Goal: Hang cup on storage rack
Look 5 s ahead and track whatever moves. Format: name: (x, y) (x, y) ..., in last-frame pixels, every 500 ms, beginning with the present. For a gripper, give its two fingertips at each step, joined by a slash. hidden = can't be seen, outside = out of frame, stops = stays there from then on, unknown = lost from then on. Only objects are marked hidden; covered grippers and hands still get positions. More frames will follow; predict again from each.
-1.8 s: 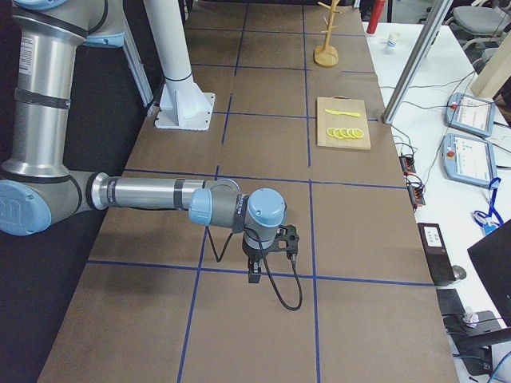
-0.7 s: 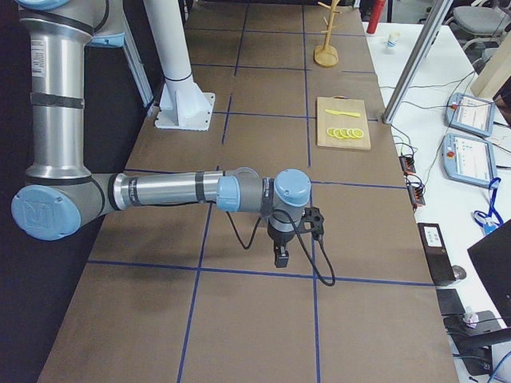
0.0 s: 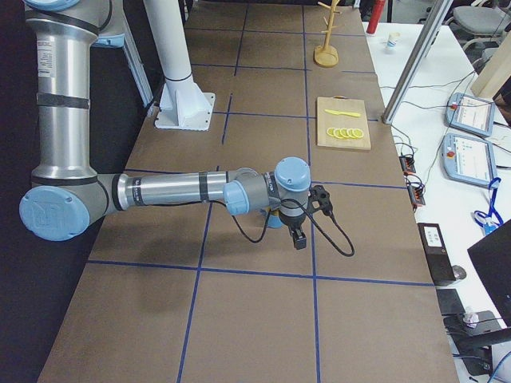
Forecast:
blue cup with yellow interior: (273, 215) (273, 215) (273, 215) (273, 215) (273, 215) (274, 210) (283, 178) (296, 132) (288, 120) (279, 110) (275, 108)
robot's right gripper: (287, 212)/(298, 235) (285, 199)/(298, 219) (279, 208)/(292, 227) (273, 212)/(286, 231) (276, 213)/(283, 225) (281, 211)/(282, 212) (295, 176)/(295, 177) (301, 135)/(301, 136) (288, 111)/(288, 112) (279, 108)/(279, 109) (273, 110)/(273, 111)

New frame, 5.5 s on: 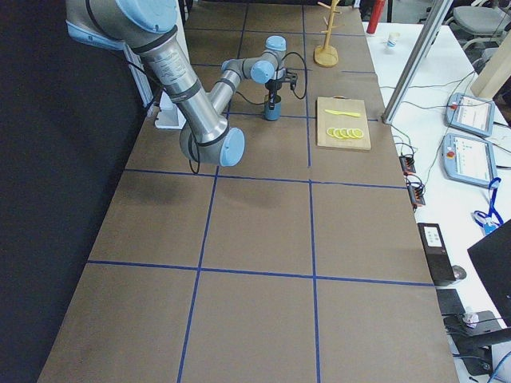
robot's left gripper: outside/(277, 3) outside/(278, 3) outside/(279, 3) outside/(284, 2) outside/(286, 1) outside/(289, 1) outside/(291, 1) (298, 8)/(287, 11) (297, 32)/(283, 34) (288, 60)/(274, 65) (277, 85)/(262, 90)
robot's right gripper: (272, 108)/(272, 109) (276, 96)/(275, 104) (298, 95)/(299, 109) (321, 134)/(328, 151) (318, 192)/(330, 213) (280, 240)/(287, 266) (265, 235)/(269, 262) (266, 232)/(270, 259) stops

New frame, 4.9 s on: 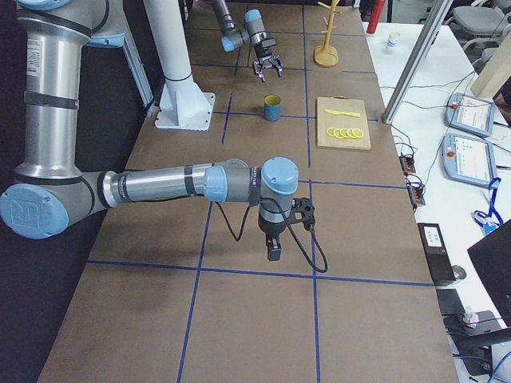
blue cup with yellow interior: (272, 109) (272, 109) (272, 109) (272, 109) (273, 110) (280, 101) (293, 87) (314, 64) (333, 42) (343, 26) (350, 15)
robot's left gripper: (278, 82)/(263, 87) (275, 96)/(259, 100) (272, 104)/(257, 108) (267, 109)/(261, 110) (267, 108)/(263, 109) (274, 99)/(272, 99) (288, 84)/(287, 83) (310, 60)/(311, 58) (326, 41)/(329, 37) (339, 19)/(342, 15) (345, 12)/(348, 8)

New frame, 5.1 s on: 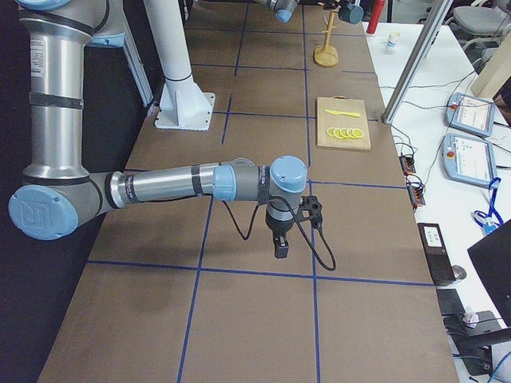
blue cup with yellow interior: (350, 14) (346, 15) (342, 17) (339, 18) stops
robot's left gripper: (345, 12)/(348, 8) (340, 14)/(342, 10) (336, 16)/(339, 12) (335, 17)/(337, 13) (332, 17)/(334, 13) (329, 20)/(334, 11) (321, 17)/(331, 2) (306, 5)/outside (296, 9)/outside (294, 10)/(291, 7) (298, 9)/(291, 16)

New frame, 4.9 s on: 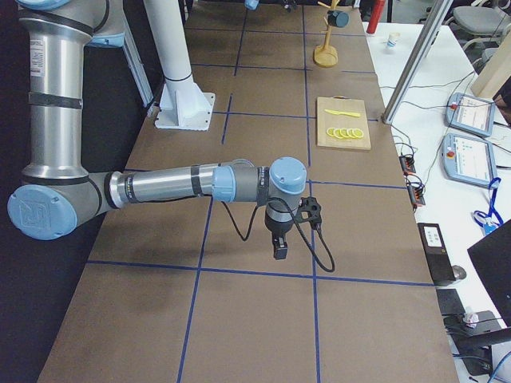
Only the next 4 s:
robot's left gripper: (297, 11)/(291, 16) outside/(295, 8) outside/(293, 3) outside outside outside outside stops

